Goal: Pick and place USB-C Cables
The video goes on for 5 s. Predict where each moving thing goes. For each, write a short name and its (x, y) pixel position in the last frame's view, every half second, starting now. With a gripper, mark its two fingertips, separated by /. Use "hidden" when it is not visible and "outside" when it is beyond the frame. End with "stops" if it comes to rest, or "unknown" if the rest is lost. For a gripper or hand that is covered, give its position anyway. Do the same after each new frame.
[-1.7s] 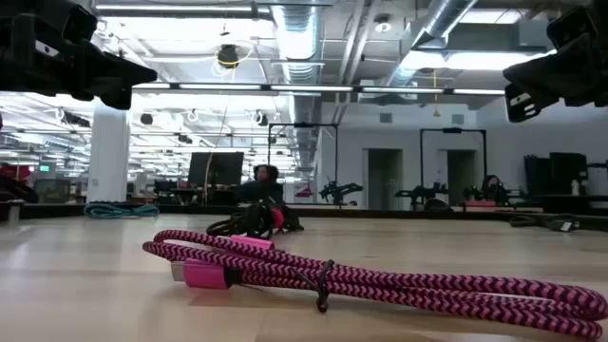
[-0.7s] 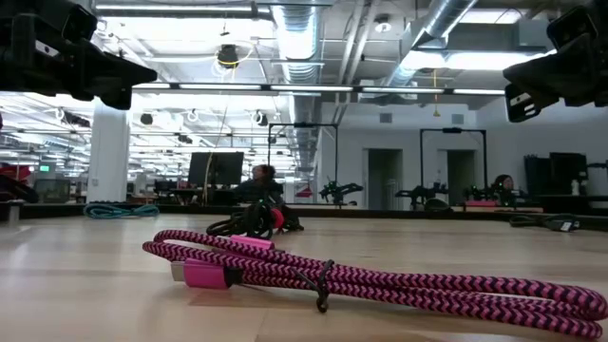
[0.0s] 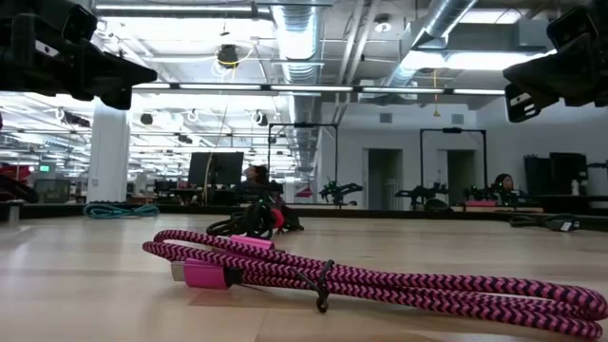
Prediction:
robot's left gripper: (154, 78)/(154, 78) (154, 78)/(154, 78) (154, 78)/(154, 78) (161, 77)/(161, 77) (162, 70)/(162, 70) (157, 69)/(157, 69) (154, 54)/(154, 54) (188, 79)/(188, 79) (216, 113)/(218, 111) (177, 149)/(190, 154) (141, 190)/(155, 197)
robot's right gripper: (508, 74)/(504, 76) (508, 74)/(504, 76) (508, 74)/(504, 76) (499, 77)/(495, 78) (499, 12)/(496, 16) (471, 59)/(470, 62) (451, 84)/(450, 87) (436, 81)/(436, 84) (402, 76)/(403, 87) (344, 116)/(353, 126) (331, 120)/(340, 128)

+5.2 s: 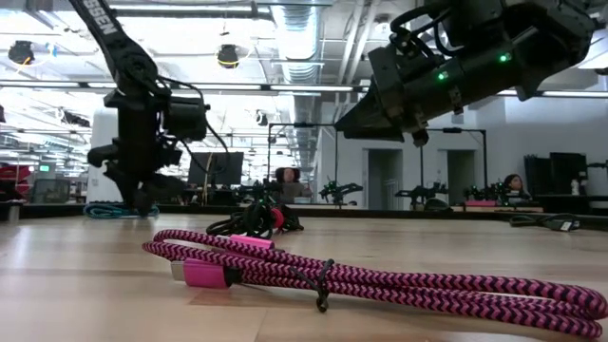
teal braided cable: (121, 211) (124, 210) (165, 188) (273, 119) (349, 72) (455, 55) hidden hidden hidden hidden hidden
robot's left gripper: (129, 207)/(141, 215) (140, 214)/(141, 215) (197, 182)/(197, 182) (297, 96)/(297, 96) (363, 32)/(363, 31) outside outside outside outside outside outside
robot's right gripper: (332, 123)/(341, 132) (333, 125)/(342, 133) (333, 125)/(342, 133) (336, 76)/(342, 86) outside outside outside outside outside outside outside

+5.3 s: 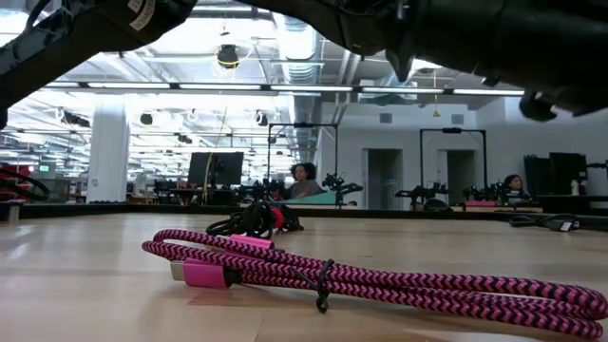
small black cable: (544, 222) (544, 222) (544, 222) (544, 222) (544, 222) (544, 222) (544, 222) (532, 219) (531, 158) hidden hidden
robot's left gripper: outside outside (501, 52)/(502, 51) (363, 114)/(364, 114) (323, 114)/(323, 114) (299, 127)/(303, 124) (292, 143)/(303, 139) (289, 147)/(299, 146) (284, 154)/(295, 154) stops
robot's right gripper: outside outside outside (449, 53)/(455, 63) (484, 184)/(496, 183) (534, 225)/(551, 212) (539, 236)/(553, 226) (534, 227)/(535, 227) (511, 166)/(512, 166) outside outside

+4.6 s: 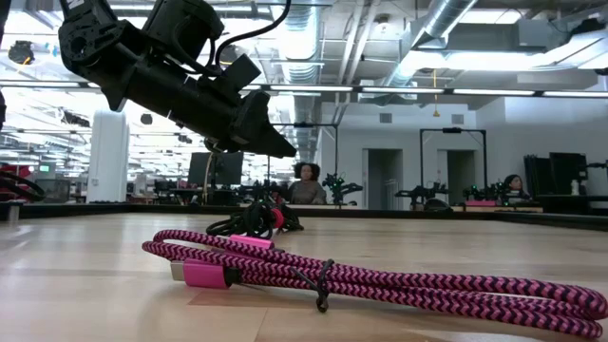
black cable with red strap: (257, 220) (257, 220) (257, 220) (257, 220) (257, 220) (257, 220) (257, 220) (257, 220) (255, 220) (276, 223) (348, 226)
robot's left gripper: (284, 155)/(294, 155) (285, 153)/(295, 152) (285, 153)/(295, 152) (285, 153)/(295, 152) (285, 153)/(295, 152) (285, 153)/(295, 152) (284, 153)/(295, 152) (280, 155)/(291, 156) (263, 132)/(275, 134) (253, 132)/(264, 134) (252, 133)/(264, 135)
robot's right gripper: outside outside outside outside outside outside (441, 100)/(448, 111) (323, 141)/(337, 150) (264, 194)/(288, 206) (269, 237)/(289, 238) (311, 229)/(311, 229)

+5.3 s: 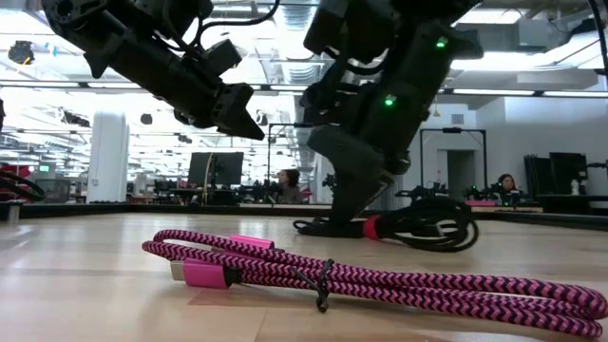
black cable with red strap: (397, 225) (503, 219) (555, 136) hidden hidden hidden hidden hidden hidden hidden hidden
pink braided cable: (376, 283) (376, 283) (376, 283) (376, 283) (376, 283) (376, 283) (376, 283) (376, 283) (376, 283) (376, 283) (404, 257)
robot's left gripper: (251, 135)/(262, 137) (250, 136)/(261, 139) (249, 135)/(260, 138) (249, 136)/(260, 138) (248, 137)/(260, 139) (248, 137)/(260, 139) (247, 138)/(259, 139) (263, 129)/(274, 129) (268, 136)/(256, 129) (274, 131)/(275, 131) (266, 140)/(271, 141)
robot's right gripper: (334, 234)/(335, 234) (407, 216)/(407, 216) (480, 118)/(480, 118) outside outside outside outside (447, 15)/(444, 49) (422, 139)/(385, 189) (385, 214)/(352, 238) (279, 281)/(259, 295)

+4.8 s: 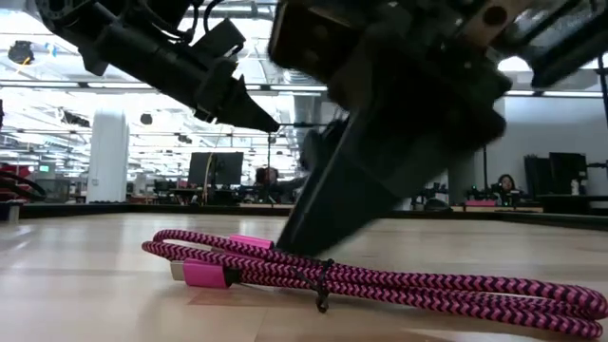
pink braided cable: (376, 283) (447, 217) (517, 151) (587, 85) hidden hidden hidden hidden hidden hidden hidden
robot's left gripper: (273, 129)/(278, 129) (258, 146)/(264, 149) (252, 153)/(258, 156) (250, 156)/(256, 159) (250, 156)/(256, 158) (248, 153)/(255, 156) (245, 151)/(253, 155) (243, 137)/(250, 141) (120, 122)/(100, 106) outside outside
robot's right gripper: (298, 246)/(277, 259) (319, 323)/(311, 321) (401, 199)/(401, 199) outside outside outside outside (495, 85)/(491, 103) (217, 70)/(226, 94) (135, 110)/(153, 125) (140, 112)/(157, 127)

